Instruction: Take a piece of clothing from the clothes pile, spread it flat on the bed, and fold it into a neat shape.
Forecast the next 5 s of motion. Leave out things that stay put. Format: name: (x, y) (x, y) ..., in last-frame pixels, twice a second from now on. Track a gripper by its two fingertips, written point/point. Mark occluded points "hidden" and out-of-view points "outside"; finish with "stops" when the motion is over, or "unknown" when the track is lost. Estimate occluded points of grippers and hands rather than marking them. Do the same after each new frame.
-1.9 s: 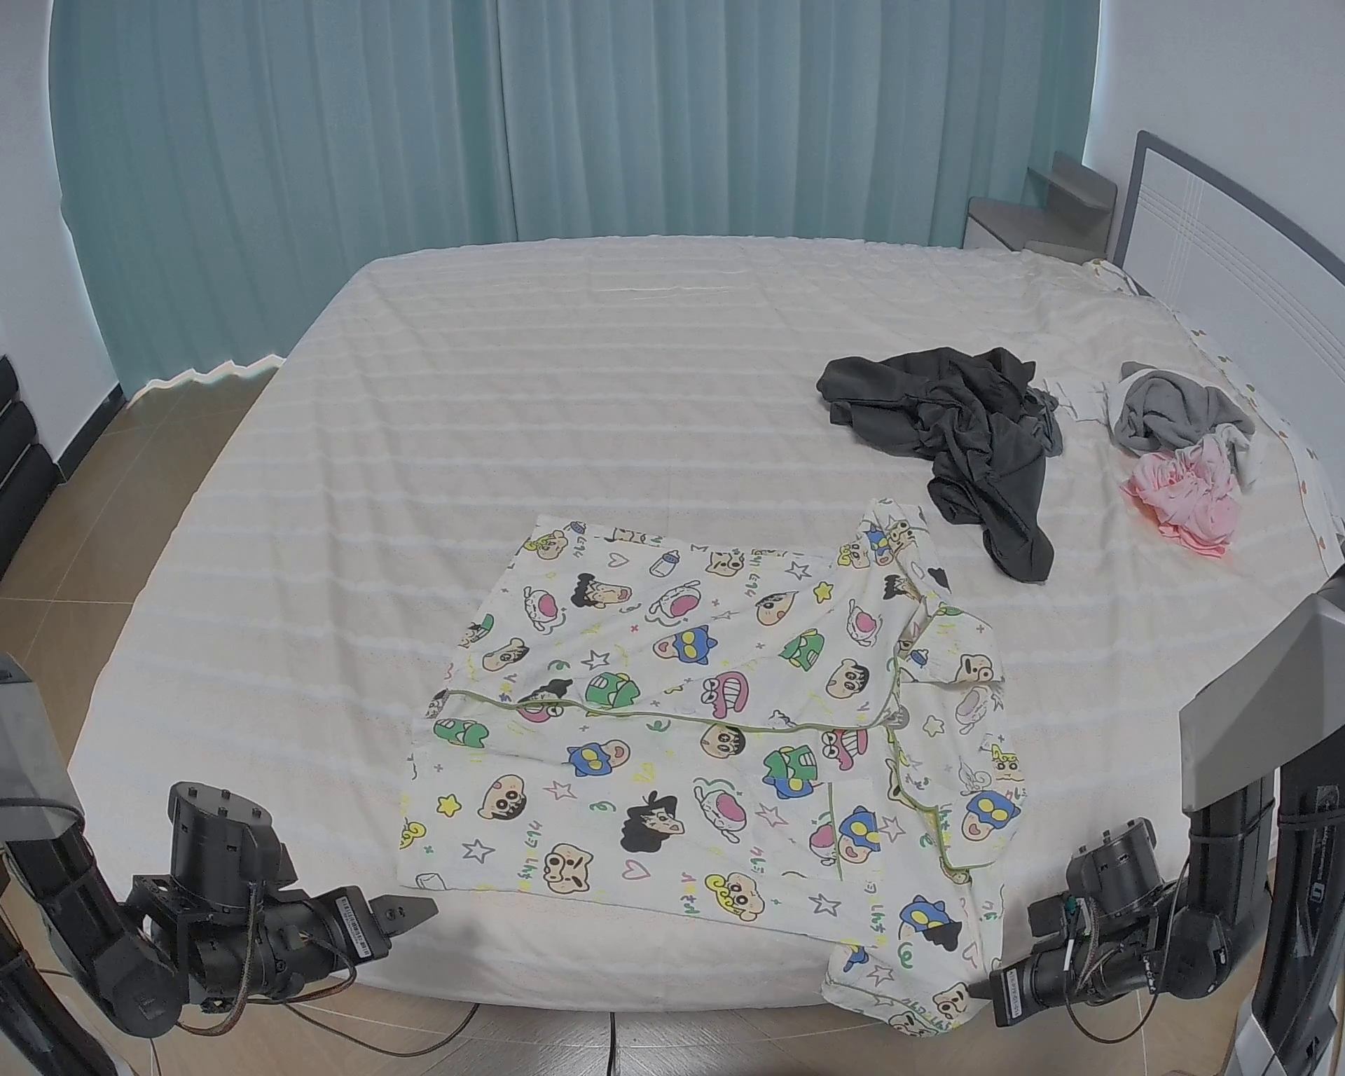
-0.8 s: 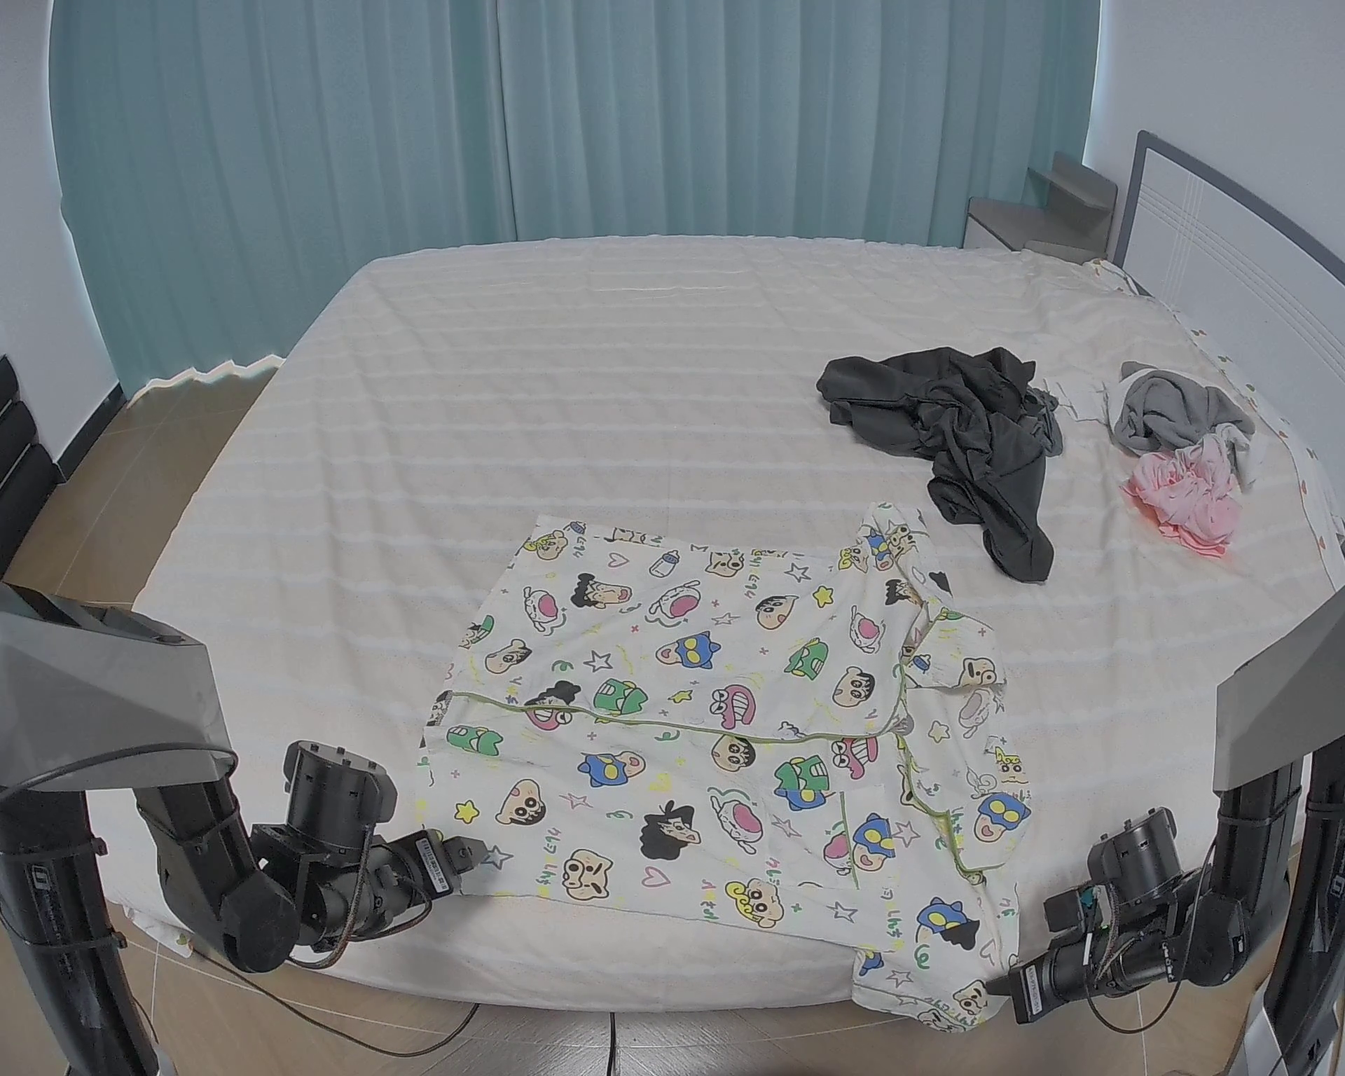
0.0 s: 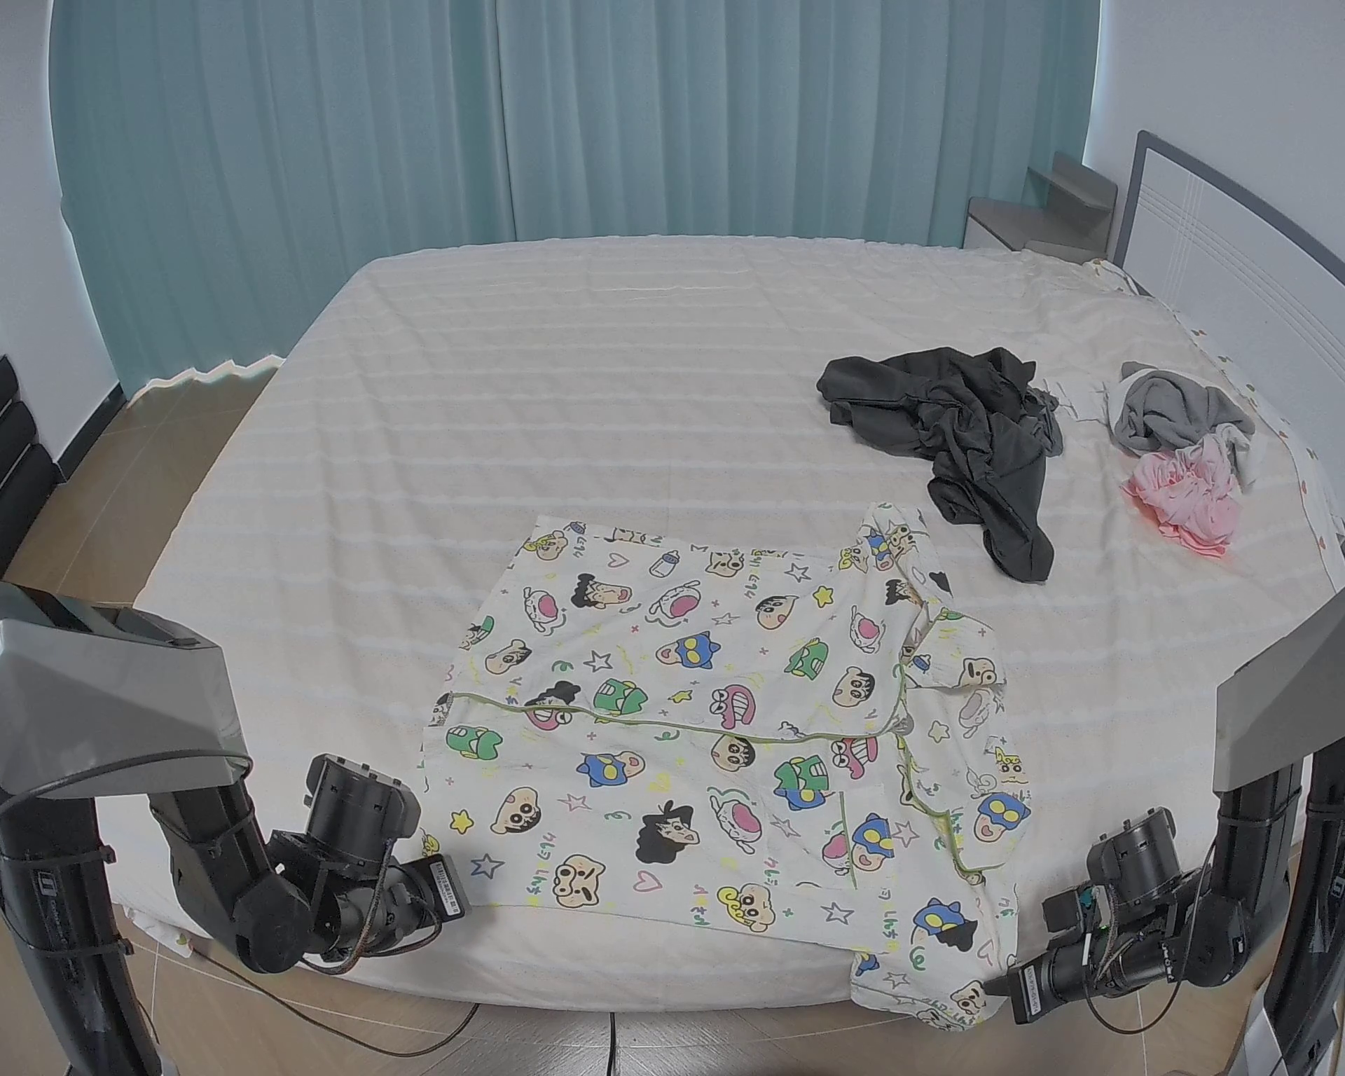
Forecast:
white cartoon-print pajama shirt: (733, 752) (729, 773) (731, 771) (731, 771) (731, 771) (730, 796) (729, 836) (727, 877) (729, 905) stops
robot's left gripper: (440, 890)/(444, 889) (411, 935)/(415, 934) (382, 939)/(437, 928) (349, 908)/(442, 876) (356, 892)/(445, 851) (382, 858)/(461, 800) (383, 854)/(458, 792) (385, 857)/(458, 794) (389, 859)/(462, 795) stops
robot's right gripper: (988, 981)/(990, 980) (991, 995)/(994, 993) (994, 990)/(997, 988) (1010, 992)/(1013, 990) (965, 987)/(1040, 951) (956, 759)/(1026, 779) (877, 524)/(931, 604) (840, 570)/(898, 641) (872, 580)/(946, 627) (885, 618)/(942, 642) (934, 625)/(937, 626)

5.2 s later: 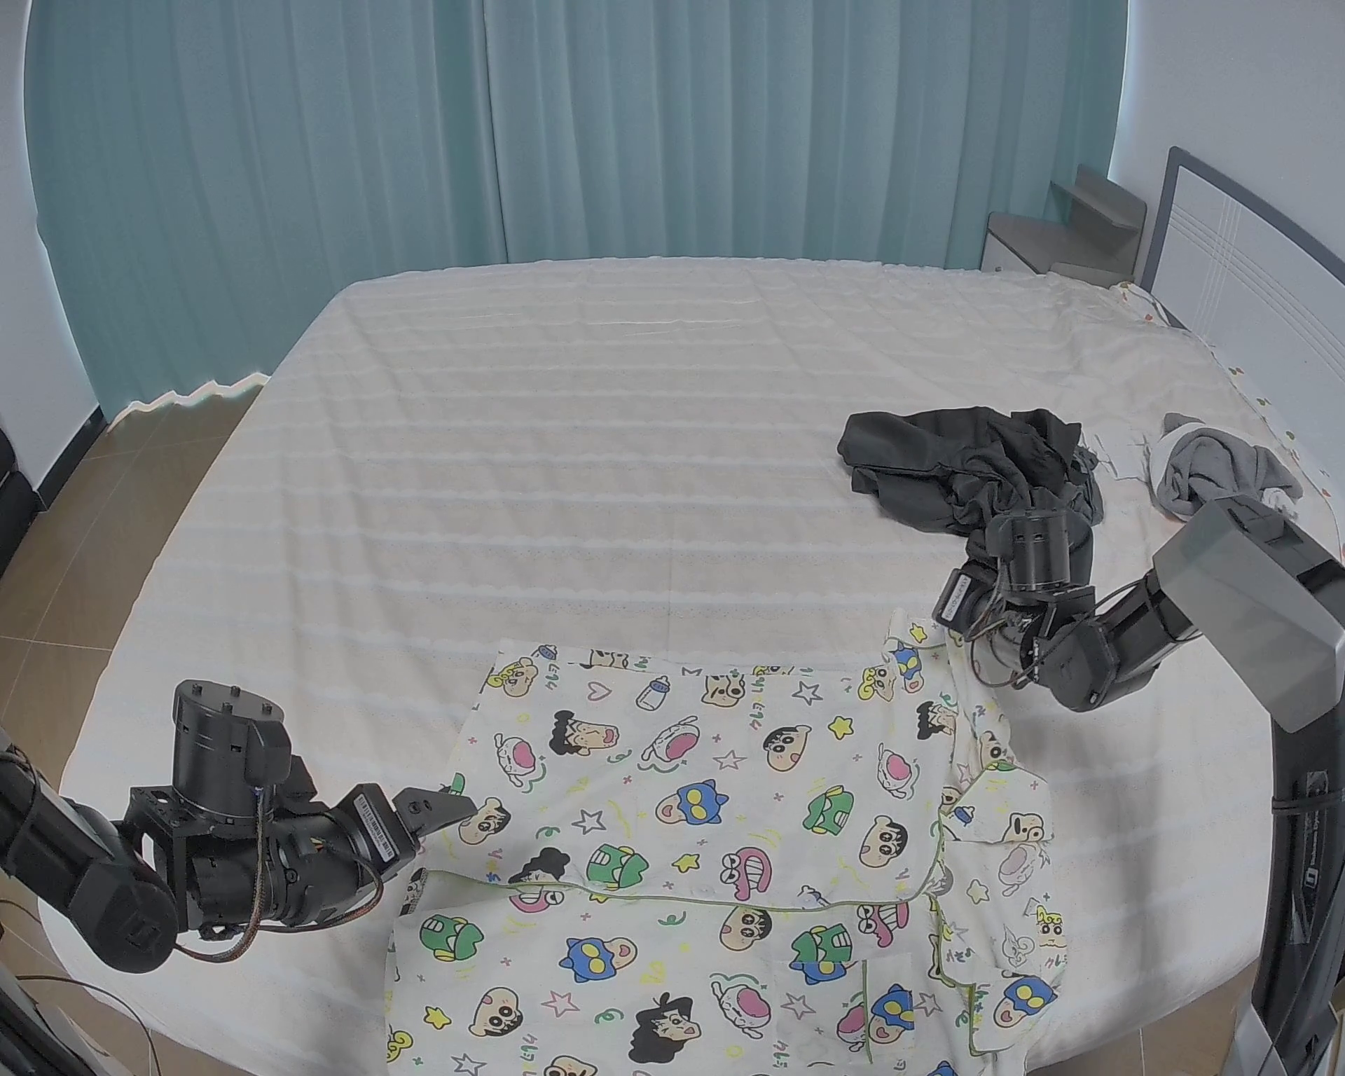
robot's left gripper: (392, 867)/(466, 806) (392, 867)/(466, 806) (393, 869)/(467, 808) (393, 870)/(468, 809) (393, 870)/(467, 809) (393, 870)/(468, 809) (393, 871)/(467, 809) (394, 871)/(468, 810) (394, 872)/(468, 810) (395, 751)/(470, 690) (415, 663)/(497, 631)
robot's right gripper: (961, 593)/(964, 595) (1002, 582)/(1005, 584) (999, 573)/(1040, 601) (925, 524)/(997, 567) (875, 564)/(952, 600) (862, 581)/(939, 612) (891, 601)/(900, 604) (882, 561)/(886, 563) (867, 555)/(889, 563) (862, 559)/(944, 596) (953, 622)/(1030, 666)

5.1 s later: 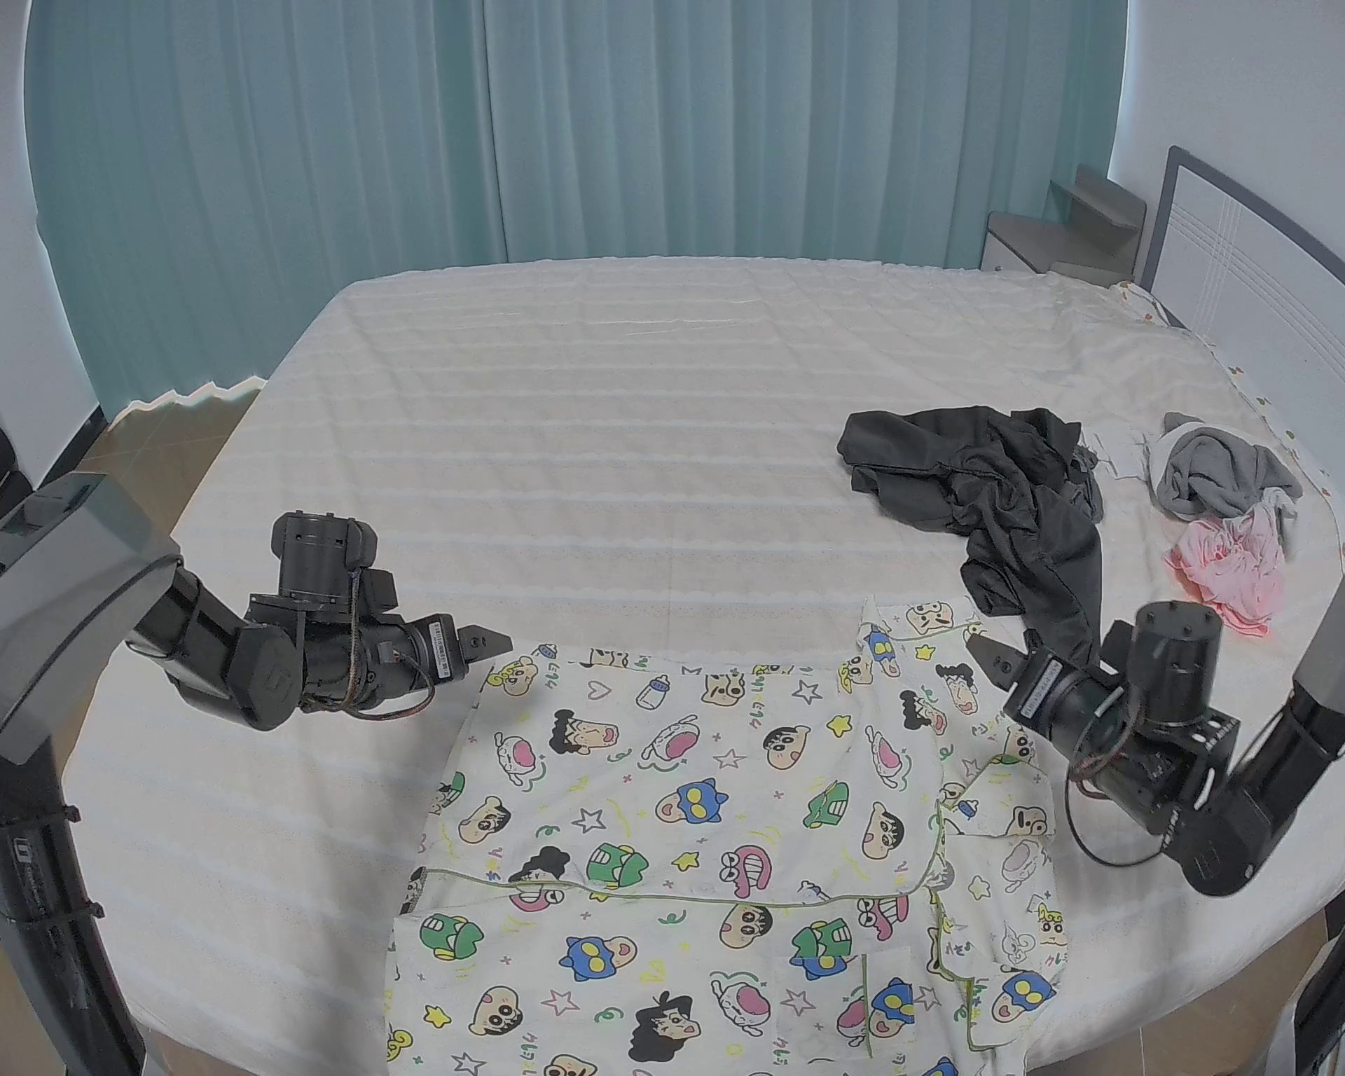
white cartoon-print pajama shirt: (733, 906) (733, 906) (732, 906) (727, 903) (719, 897) (713, 893) stops
robot's left gripper: (419, 663)/(501, 639) (459, 661)/(533, 645) (503, 665)/(528, 659) (465, 635)/(469, 634) (439, 612)/(443, 611) (424, 596)/(427, 595) (400, 598)/(417, 591) (377, 656)/(442, 619) (373, 783)/(444, 755) (395, 792)/(467, 760) (420, 797)/(448, 784)
robot's right gripper: (975, 629)/(1047, 674) (1007, 679)/(1074, 718) (1006, 682)/(1072, 723) (1004, 687)/(1071, 727) stops

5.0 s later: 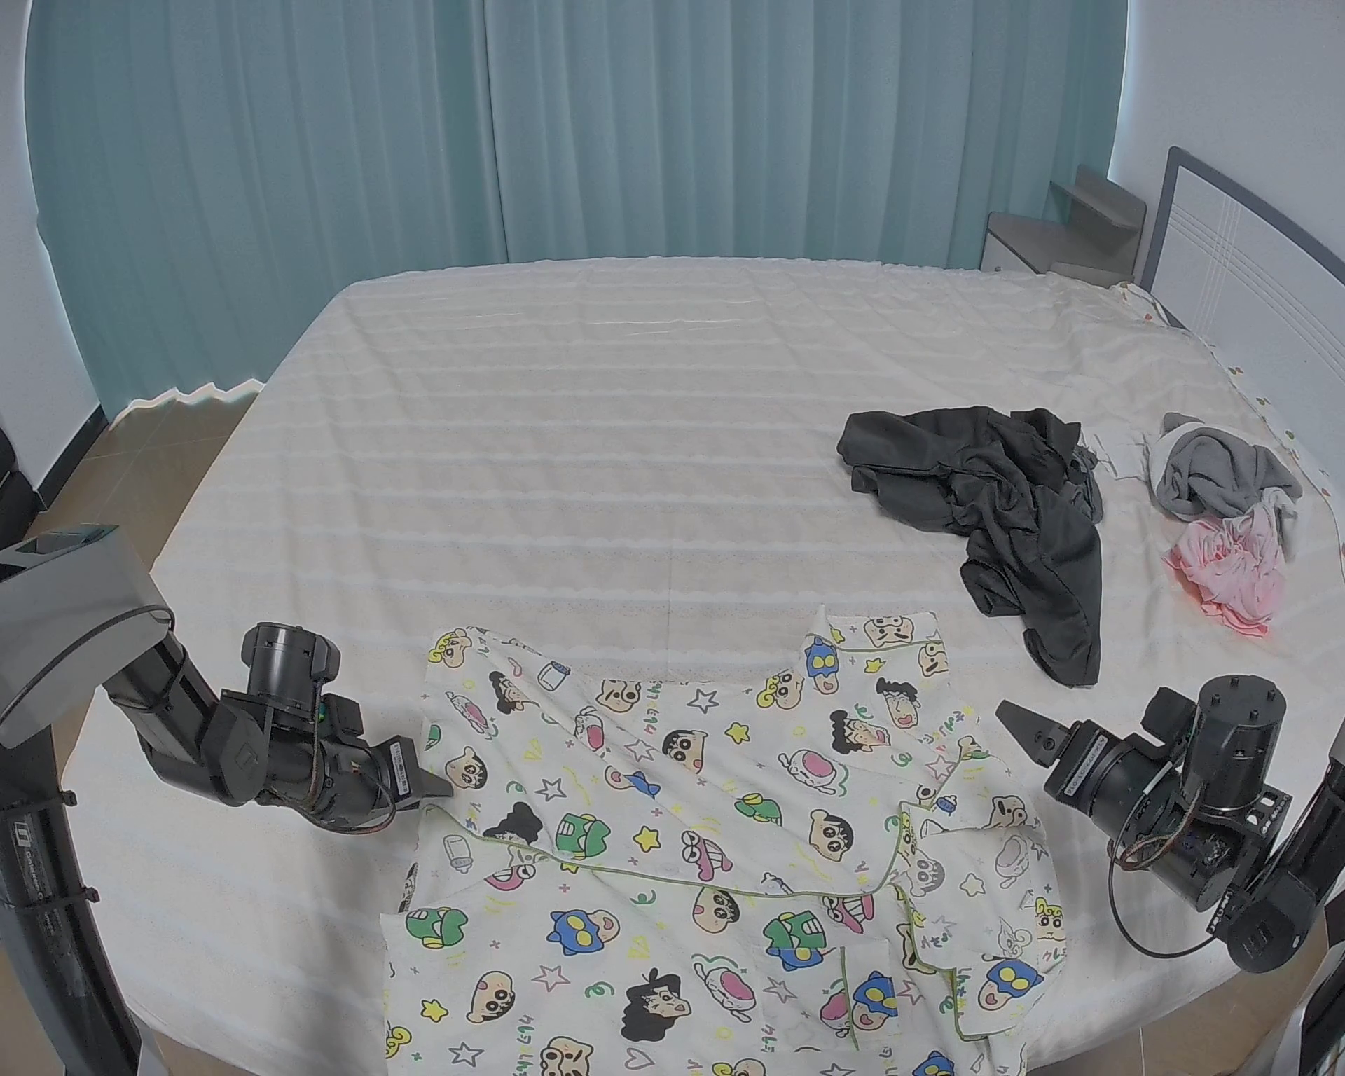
white cartoon-print pajama shirt: (708, 893) (706, 895) (704, 897) (704, 897) (704, 895) (704, 867) (702, 793) (703, 778) (704, 763) stops
robot's left gripper: (420, 797)/(448, 784) (409, 802)/(413, 800) (395, 838)/(399, 836) (378, 857)/(399, 851) (332, 862)/(409, 833) (365, 927)/(442, 885) (357, 976)/(437, 943) (369, 913)/(453, 885) (391, 900)/(480, 887) (423, 903)/(463, 897) (425, 913)/(431, 912)
robot's right gripper: (1007, 696)/(1073, 735) (1006, 696)/(1073, 735) (1006, 696)/(1073, 735) (1007, 698)/(1073, 736) (1007, 699)/(1074, 738) (1004, 722)/(1072, 755) (1001, 733)/(1070, 764) (999, 735)/(1069, 765) (994, 738)/(1064, 767) (991, 742)/(1062, 771) (981, 771)/(1051, 795)

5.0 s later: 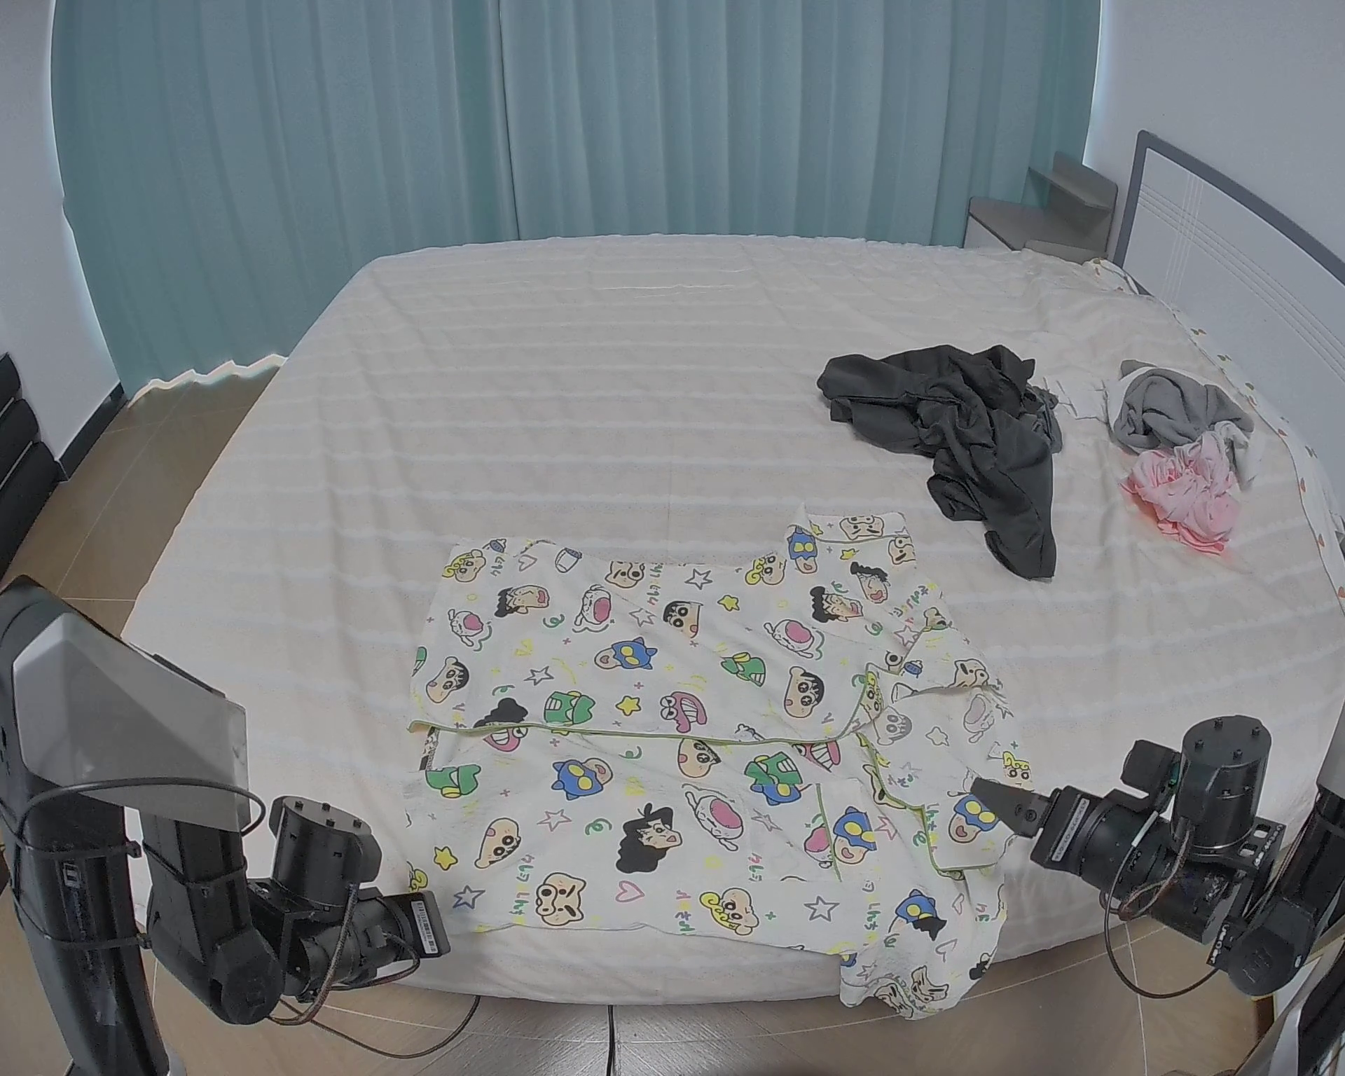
robot's left gripper: (425, 913)/(431, 912) (403, 893)/(408, 892) (393, 867)/(398, 865) (381, 875)/(385, 873) (385, 885)/(389, 882) (376, 922)/(381, 921) (369, 950)/(375, 949) (377, 936)/(382, 934) (382, 919)/(387, 918) (384, 920)/(389, 918) (388, 936)/(394, 934)
robot's right gripper: (981, 771)/(1051, 795) (951, 929)/(1029, 909) (941, 972)/(1011, 937) (910, 979)/(974, 938) (939, 972)/(943, 970) (949, 965)/(952, 964) (976, 964)/(979, 963) (953, 934)/(995, 913) (909, 970)/(966, 938) (909, 953)/(950, 934) (942, 950)/(945, 949)

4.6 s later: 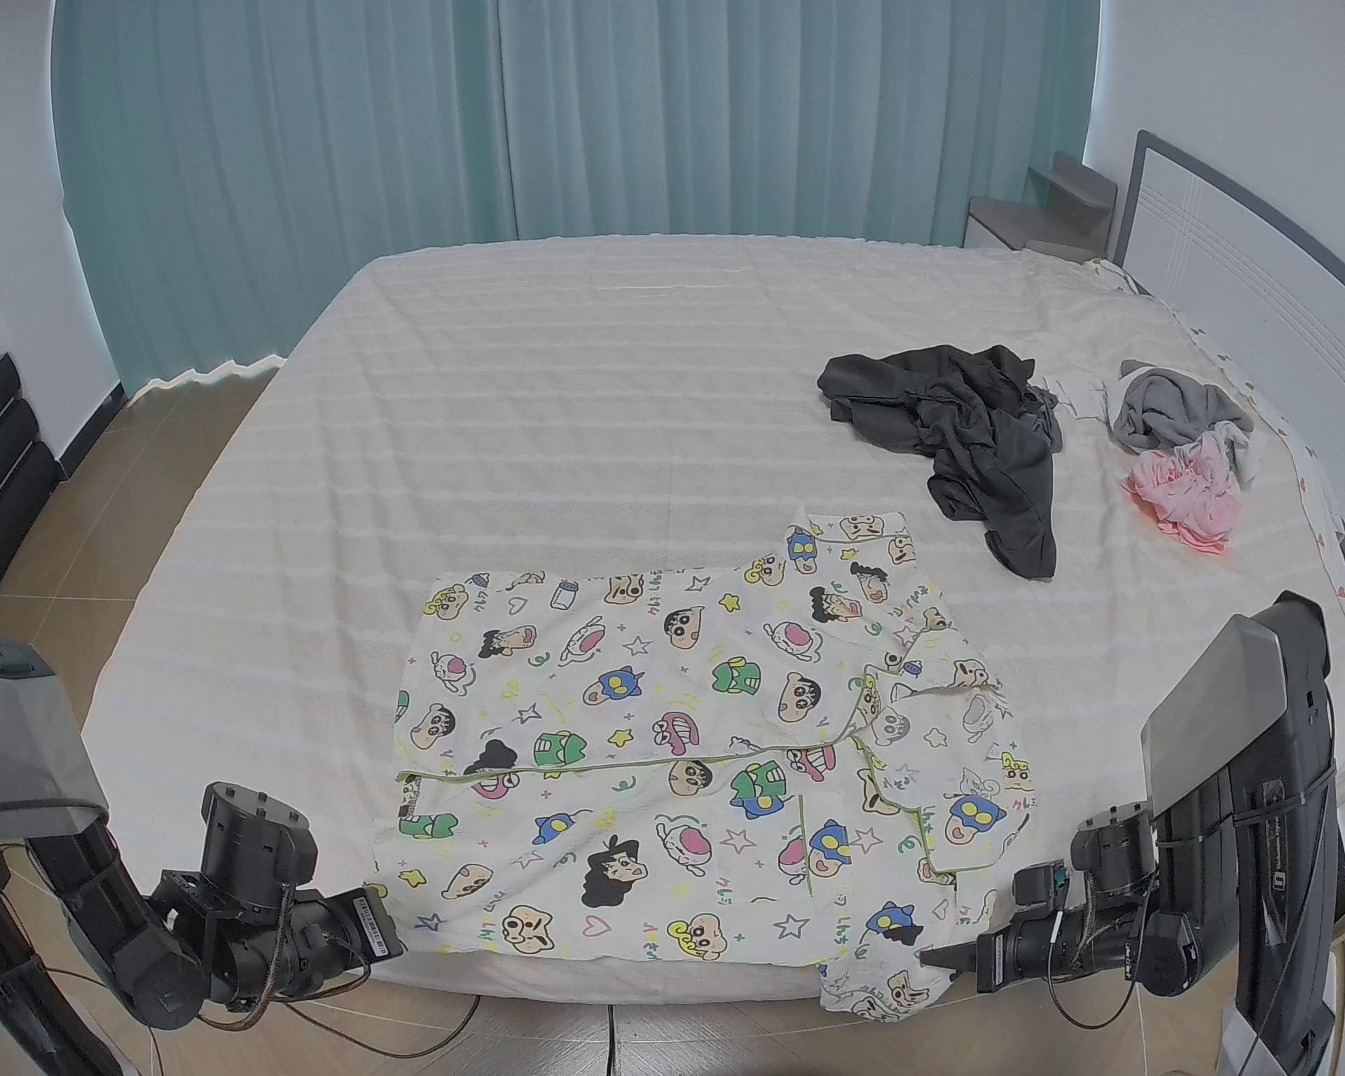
white cartoon-print pajama shirt: (691, 767) (691, 771) (690, 777) (694, 773) (711, 754) (718, 721) (721, 696) stops
robot's left gripper: (384, 922)/(389, 920) (386, 942)/(391, 941) (382, 965)/(388, 964) (391, 946)/(396, 944) (399, 848)/(404, 845) (392, 776)/(396, 773) (409, 721)/(413, 717) (433, 709)/(436, 705) (405, 729)/(457, 664) (351, 732)/(396, 649) (319, 749)/(354, 650)
robot's right gripper: (922, 948)/(940, 941) (949, 944)/(951, 943) (959, 953)/(961, 952) (968, 925)/(970, 924) (984, 839)/(986, 839) (995, 725)/(997, 725) (991, 673)/(993, 673) (982, 645)/(984, 646) (973, 643)/(985, 655) (984, 621)/(1015, 658) (1001, 574)/(1035, 627)

